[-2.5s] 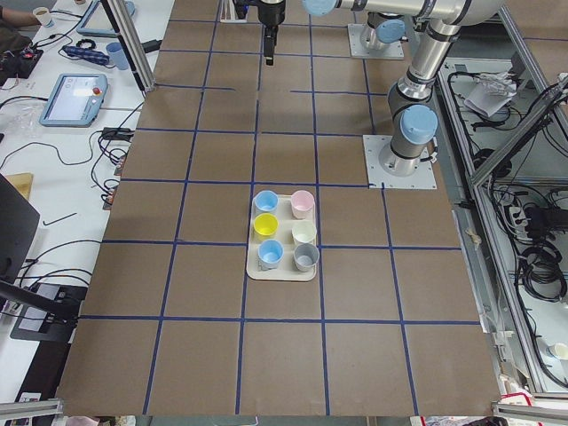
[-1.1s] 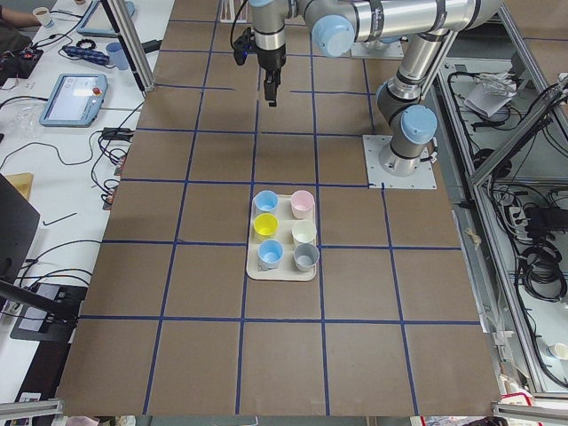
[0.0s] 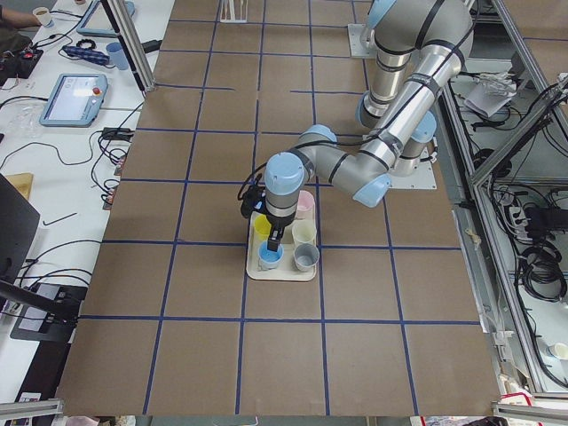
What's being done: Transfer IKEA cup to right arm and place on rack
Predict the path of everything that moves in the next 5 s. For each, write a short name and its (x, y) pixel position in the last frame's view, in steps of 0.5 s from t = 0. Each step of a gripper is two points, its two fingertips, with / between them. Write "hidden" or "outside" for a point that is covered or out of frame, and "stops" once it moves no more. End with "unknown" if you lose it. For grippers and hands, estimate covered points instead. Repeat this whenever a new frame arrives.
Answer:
grey plastic cup: (306, 257) hidden hidden hidden hidden hidden hidden hidden hidden hidden (239, 19)
robot's left gripper: (275, 244)/(283, 218) (289, 270)/(298, 243) (296, 276)/(303, 249) (298, 278)/(305, 252) (302, 275)/(306, 260) (303, 269)/(303, 268) (301, 268)/(301, 268) (291, 236)/(292, 235) (270, 152)/(270, 151) (249, 72)/(249, 71) (238, 22)/(238, 21)

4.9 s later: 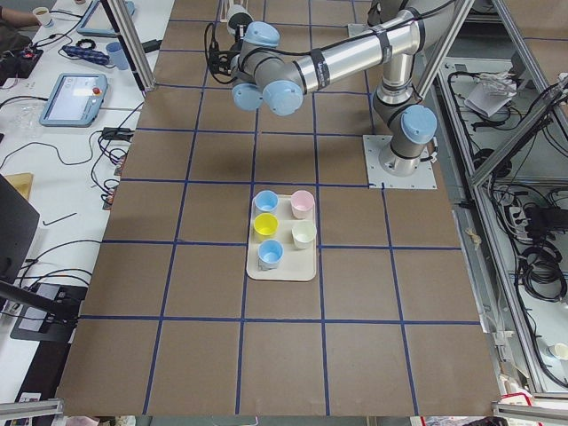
robot's left gripper: (239, 30)/(239, 29) outside outside outside outside outside stops

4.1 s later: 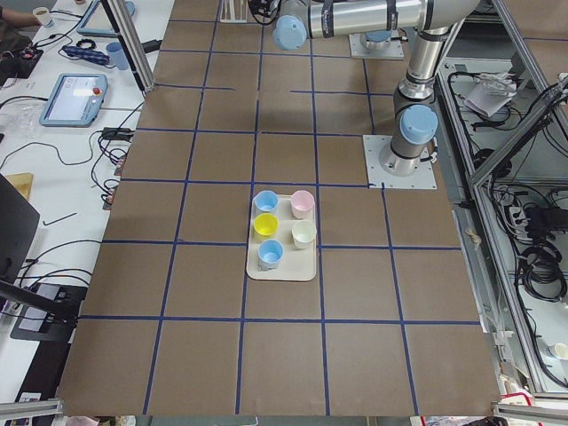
robot's left gripper: outside outside outside outside outside outside outside (271, 21)/outside (277, 54)/(278, 30) (275, 89)/(279, 67) (272, 72)/(275, 57)

